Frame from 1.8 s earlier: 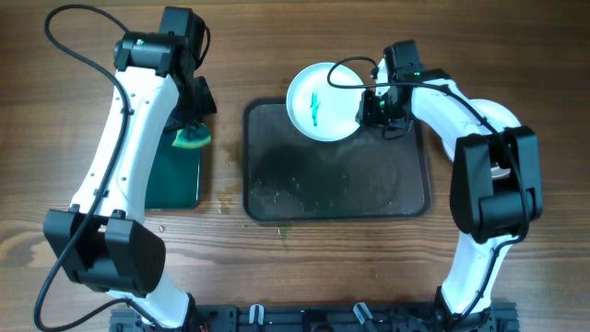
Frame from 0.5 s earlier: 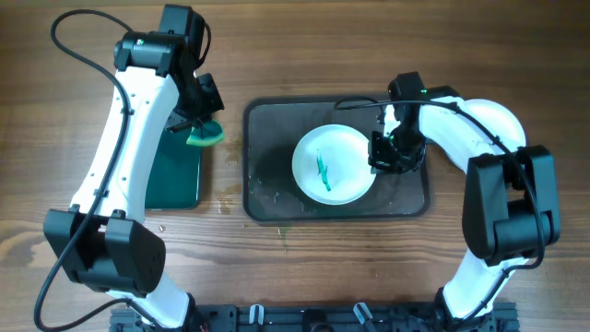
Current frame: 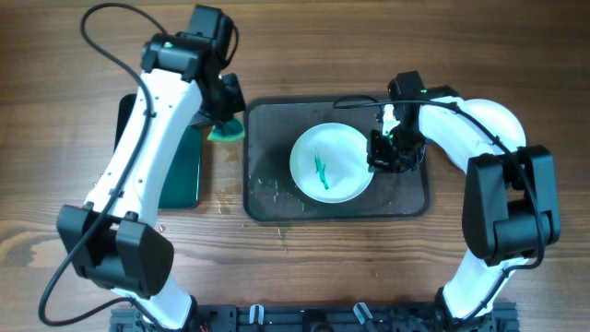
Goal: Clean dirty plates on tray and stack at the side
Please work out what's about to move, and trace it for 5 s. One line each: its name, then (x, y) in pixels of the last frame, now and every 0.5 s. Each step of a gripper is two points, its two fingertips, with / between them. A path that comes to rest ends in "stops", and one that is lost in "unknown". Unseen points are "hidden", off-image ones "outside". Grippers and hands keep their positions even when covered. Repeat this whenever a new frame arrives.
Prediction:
white plate: (332, 162) (329, 160) (329, 156) (318, 153) (299, 155) (294, 160) stops
green and yellow sponge: (226, 127) (253, 128) (256, 130) (264, 135) (275, 149) (279, 167) (287, 170) (277, 173) (288, 167) stops
robot's left gripper: (223, 115)/(224, 115) (251, 117)/(251, 117) (255, 121)/(255, 120) (258, 121)/(258, 121) (278, 141)/(279, 141) (277, 166)/(277, 166) (305, 168)/(305, 168) (273, 173)/(273, 173) (287, 168)/(287, 168) (282, 161)/(282, 161) (269, 163)/(269, 163)
robot's right gripper: (372, 171)/(372, 171) (361, 158)/(370, 160) (368, 148)/(374, 148) (362, 150)/(362, 150) (333, 165)/(333, 165) (332, 166)/(332, 166) (332, 166)/(332, 166) (331, 167)/(331, 167) (333, 171)/(334, 171) stops

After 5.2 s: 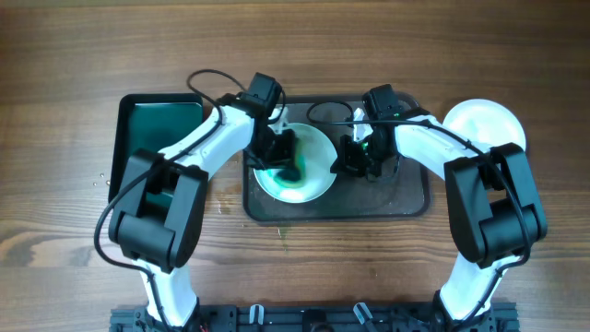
white plate: (295, 163) (295, 163) (291, 171) (293, 170) (293, 164) (305, 160) (328, 153) (362, 139) (358, 119) (347, 114) (331, 133)
green and yellow sponge: (290, 165) (303, 160) (273, 172) (280, 170) (278, 159) (248, 160) (225, 158) (215, 157) stops
robot's left gripper: (294, 167)/(294, 167) (298, 160)/(298, 160) (265, 170)/(265, 170) (309, 178)/(309, 178) (270, 157)/(270, 157) (240, 157)/(240, 157) (225, 149)/(225, 149) (211, 146)/(211, 146) stops
robot's right gripper: (333, 173)/(333, 173) (333, 173)/(333, 173) (330, 174)/(331, 174) (332, 174)/(332, 174) (332, 173)/(332, 173) (333, 175)/(333, 175) (367, 161)/(367, 161) (417, 143)/(417, 143) (398, 127)/(398, 127) (386, 118)/(387, 118) (364, 138)/(365, 138)

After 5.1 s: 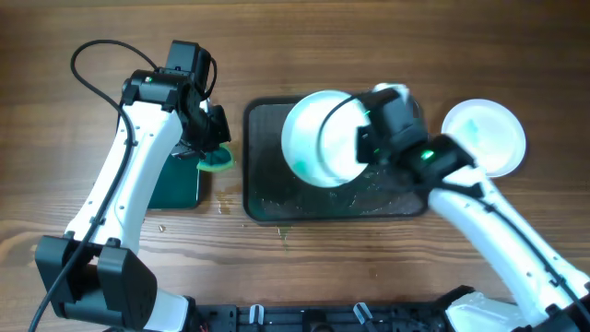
white plate: (327, 138) (461, 109) (484, 128) (485, 134) stops
green and yellow sponge: (216, 156) (216, 156) (213, 155) (200, 154) (163, 143) (144, 141) (151, 151) (155, 157) stops
robot's left gripper: (212, 145)/(213, 145) (212, 145)/(213, 145) (213, 145)/(213, 145) (211, 145)/(211, 145) (158, 130)/(158, 130) (141, 149)/(154, 145) (120, 132)/(168, 121) (130, 109)/(188, 105) stops
robot's right gripper: (374, 135)/(374, 135) (498, 137)/(498, 138) (515, 155)/(516, 157) (509, 156)/(519, 170) (457, 110)/(478, 126) (429, 115)/(454, 126) (432, 116)/(460, 128) (449, 125)/(495, 134) (465, 147)/(517, 160) (440, 130)/(499, 120) (406, 171)/(456, 155)

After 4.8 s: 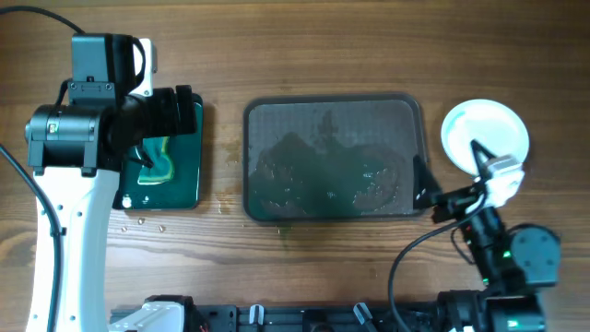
robot's left gripper: (130, 109)/(188, 105) (130, 109)/(188, 105) (130, 109)/(188, 105) (130, 109)/(188, 105) (130, 109)/(188, 105) (114, 113)/(178, 112) (138, 151)/(194, 153) (152, 167)/(204, 169) (152, 174)/(201, 174) stops
robot's right gripper: (417, 157)/(470, 143) (399, 179)/(446, 163) (394, 183)/(440, 167) stops

